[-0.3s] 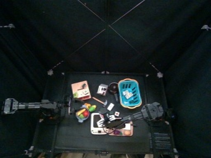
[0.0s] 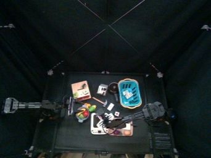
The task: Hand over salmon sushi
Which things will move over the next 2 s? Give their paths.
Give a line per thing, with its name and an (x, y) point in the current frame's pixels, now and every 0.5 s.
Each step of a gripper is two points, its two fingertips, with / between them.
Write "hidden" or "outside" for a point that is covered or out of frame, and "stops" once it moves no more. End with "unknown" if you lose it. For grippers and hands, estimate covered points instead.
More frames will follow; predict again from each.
robot's left gripper: (84, 106)/(83, 114) (94, 112)/(92, 120) (99, 112)/(97, 120) (99, 113)/(97, 119) (98, 111)/(96, 118)
robot's right gripper: (99, 121)/(104, 117) (100, 119)/(103, 114) (101, 119)/(103, 114) (101, 120)/(103, 114) (106, 119)/(108, 112)

